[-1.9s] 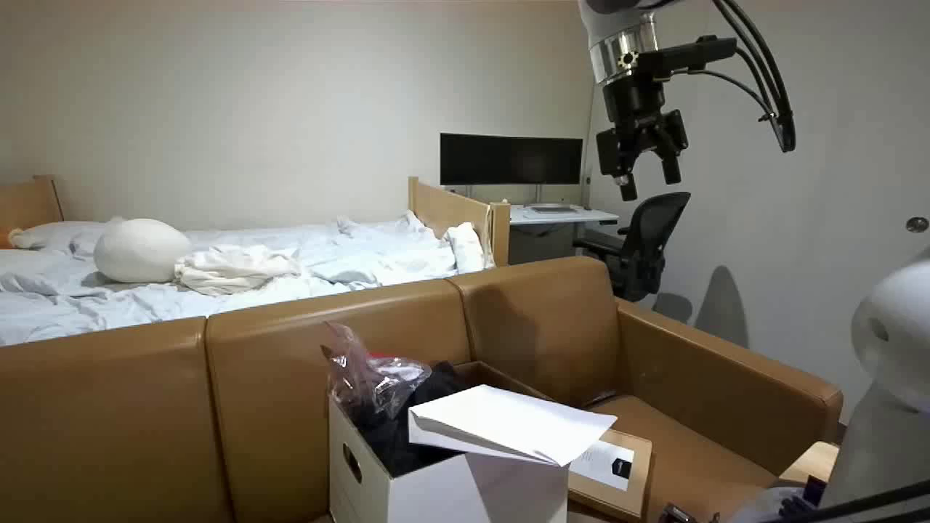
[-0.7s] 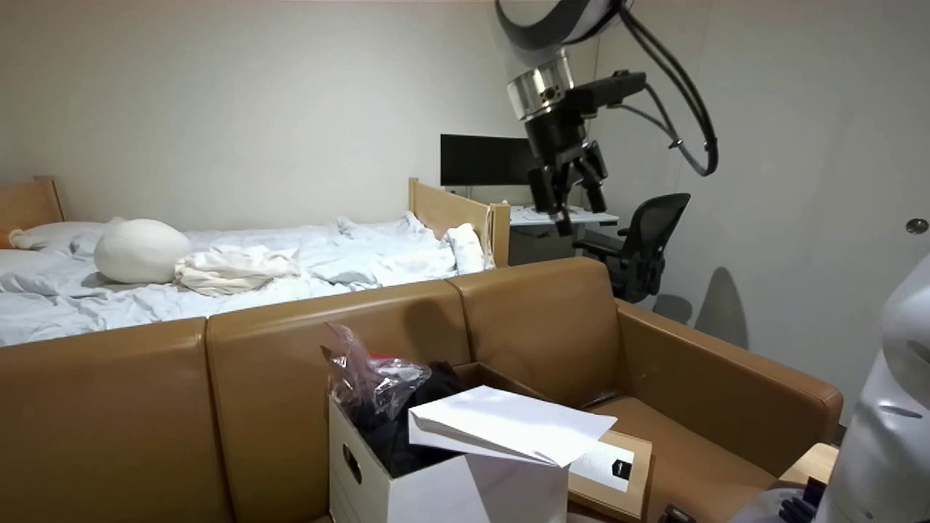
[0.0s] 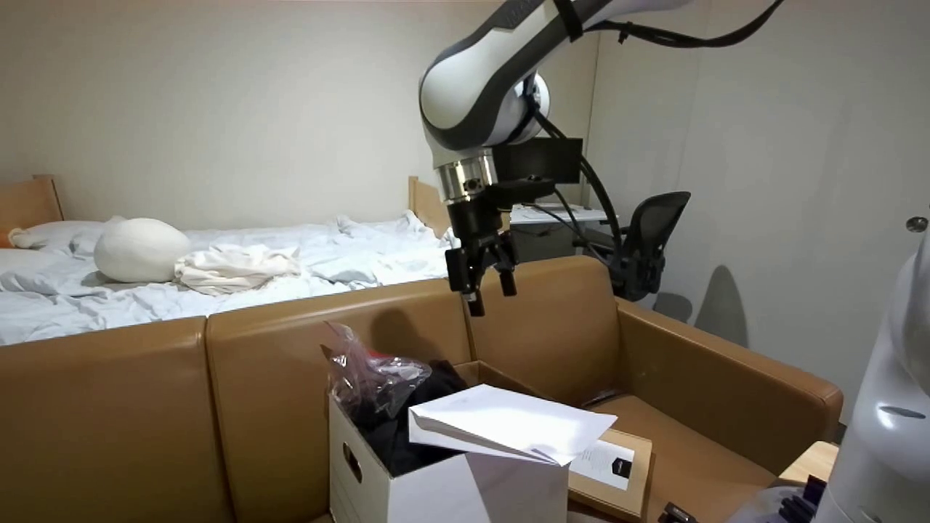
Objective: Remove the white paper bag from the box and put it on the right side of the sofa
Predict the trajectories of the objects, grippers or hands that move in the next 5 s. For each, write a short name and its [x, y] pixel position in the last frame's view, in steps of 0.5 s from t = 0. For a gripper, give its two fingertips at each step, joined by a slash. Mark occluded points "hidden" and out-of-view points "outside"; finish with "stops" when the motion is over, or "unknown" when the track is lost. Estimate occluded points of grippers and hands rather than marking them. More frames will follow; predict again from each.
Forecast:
white paper bag: [509, 426] [509, 426] [509, 426] [509, 426] [509, 426] [509, 426] [516, 418] [525, 407] [533, 396] [544, 379] [555, 343]
gripper: [511, 296]/[481, 315] [510, 337]/[482, 361] [503, 413]/[474, 456] [499, 383]/[469, 429] [496, 420]/[469, 470] [505, 427]/[474, 476] [525, 402]/[494, 446] [532, 394]/[511, 420] [529, 392]/[523, 399] [530, 369]/[526, 374] [553, 320]/[549, 323]

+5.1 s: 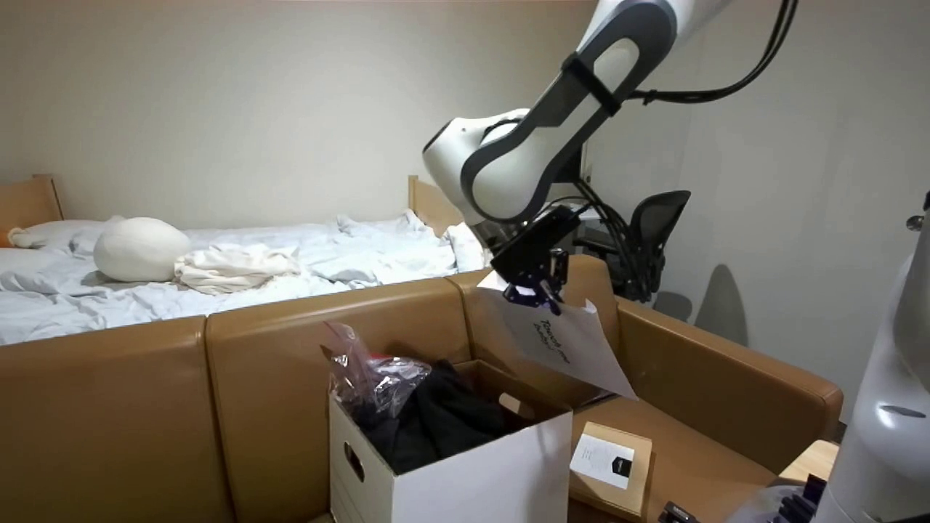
white paper bag: [558, 333] [612, 318] [667, 303] [719, 290] [734, 300] [740, 308] [733, 313] [750, 318] [754, 314] [760, 334] [764, 339]
gripper: [562, 309]/[559, 312] [649, 294]/[645, 296] [730, 238]/[727, 240] [707, 237]/[704, 239] [712, 243]/[709, 244] [717, 270]/[714, 271] [709, 266]/[707, 267] [731, 275]/[729, 277] [745, 267]/[743, 268] [742, 285]/[741, 287] [749, 298]/[746, 299]

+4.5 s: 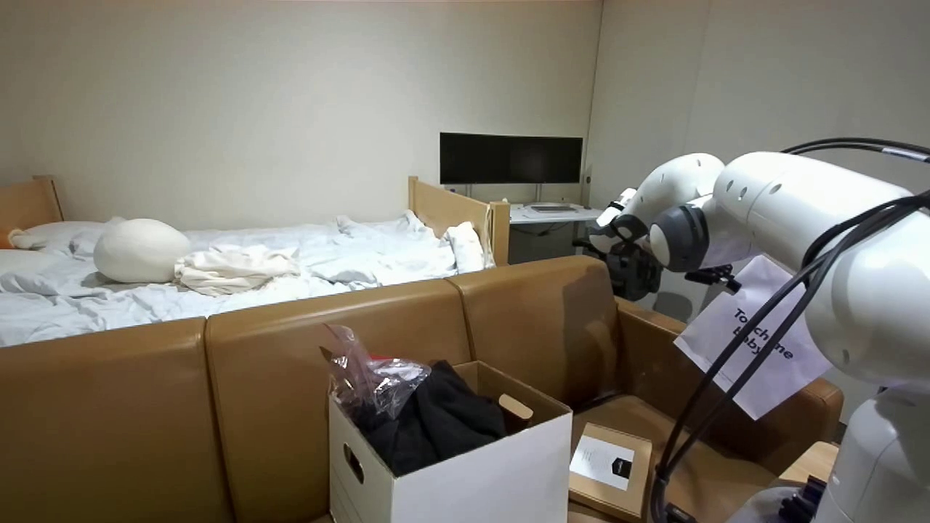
white paper bag: [760, 336] [764, 339] [769, 342] [763, 350] [736, 369] [709, 387] [680, 399] [649, 401] [633, 414] stops
gripper: [743, 287]/[741, 288] [749, 298]/[746, 300] [748, 297]/[745, 298] [746, 285]/[744, 287] [728, 281]/[725, 282] [730, 282]/[713, 283] [728, 277]/[688, 276] [717, 274]/[670, 271] [729, 269]/[681, 267] [738, 266]/[691, 263] [709, 251]/[668, 245]

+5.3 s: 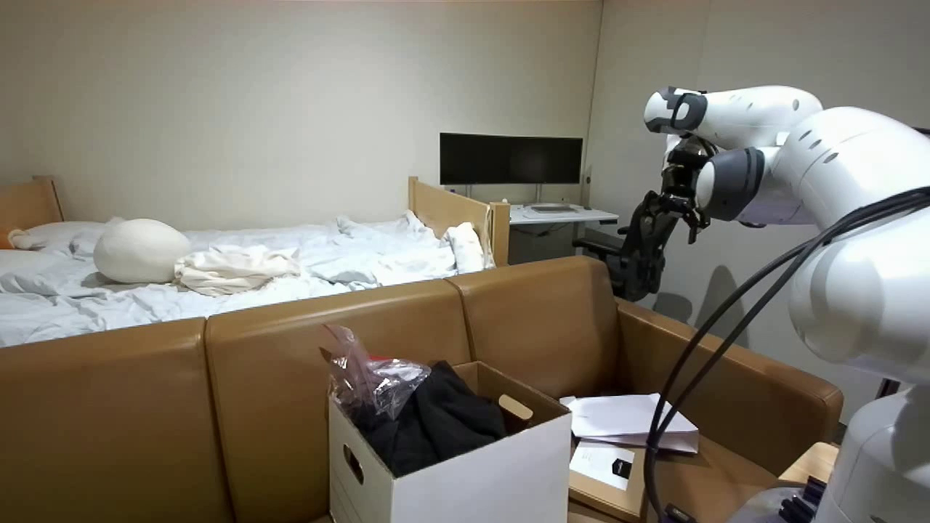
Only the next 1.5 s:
gripper: [692, 243]/[654, 235] [680, 242]/[643, 234] [603, 240]/[573, 233] [553, 230]/[526, 224]

